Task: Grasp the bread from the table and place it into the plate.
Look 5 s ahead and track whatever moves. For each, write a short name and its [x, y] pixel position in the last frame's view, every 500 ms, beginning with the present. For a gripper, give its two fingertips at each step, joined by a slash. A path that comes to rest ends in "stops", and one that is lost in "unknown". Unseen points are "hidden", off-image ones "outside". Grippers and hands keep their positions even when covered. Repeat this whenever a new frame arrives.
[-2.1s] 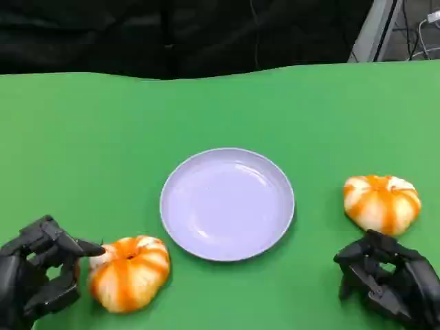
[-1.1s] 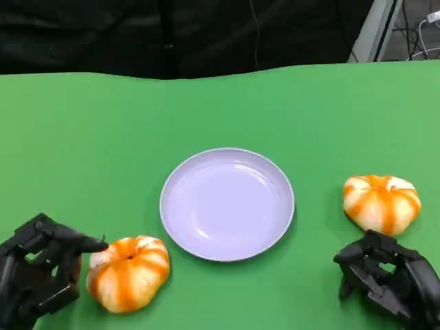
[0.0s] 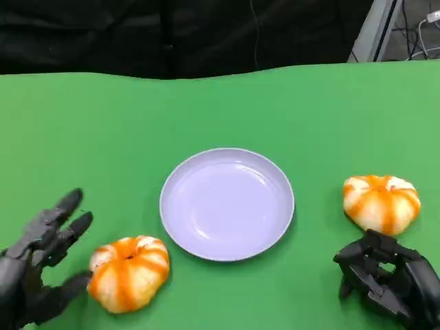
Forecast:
orange-striped bread roll: [129, 274] [129, 274] [129, 274] [129, 274] [129, 274] [128, 274] [127, 271] [123, 263] [117, 249] [120, 218] [144, 197]
left gripper: [91, 274]/[80, 190] [126, 304]/[131, 227] [139, 307]/[147, 238] [145, 308]/[153, 242] [136, 304]/[154, 244] [123, 301]/[153, 248] [120, 298]/[149, 251] [121, 294]/[141, 249] [115, 286]/[133, 235] [116, 258]/[135, 205] [140, 236]/[161, 185]

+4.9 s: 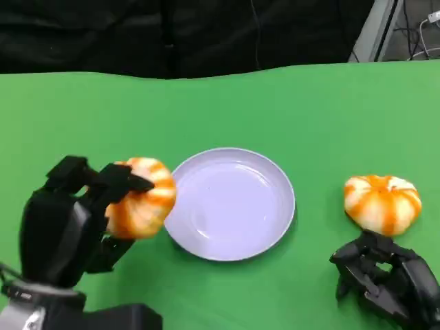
orange-striped bread roll: [136, 199] [174, 192] [206, 197] [215, 191] [221, 196] [226, 203] [231, 202] [238, 196] [237, 202] [236, 204] [234, 206]
left gripper: [133, 238]/[153, 186] [168, 230]/[190, 181] [198, 232]/[220, 188] [209, 225]/[229, 182] [211, 231]/[234, 187] [213, 236]/[241, 194] [218, 233]/[246, 191] [230, 223]/[250, 170] [231, 218]/[244, 157] [222, 213]/[232, 149] [212, 207]/[220, 141]
right gripper: [349, 266]/[331, 259] [344, 267]/[326, 260] [343, 267]/[325, 260] [340, 267]/[322, 260] [340, 267]/[322, 260] [339, 267]/[321, 260] [339, 267]/[320, 260] [339, 267]/[320, 260] [339, 267]/[320, 260] [339, 269]/[320, 262] [338, 271]/[320, 264]

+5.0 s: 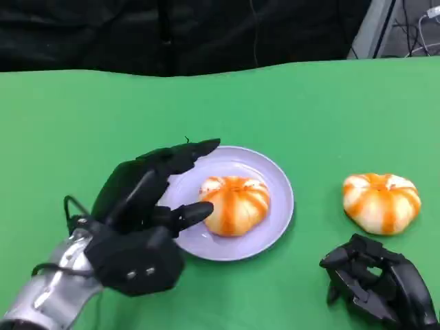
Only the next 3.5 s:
left gripper: [212, 207]/[220, 141] [183, 226]/[192, 164] [154, 245]/[164, 187] [128, 253]/[133, 199] [100, 244]/[107, 195] [93, 246]/[106, 208] [86, 252]/[113, 246] [87, 256]/[112, 254]

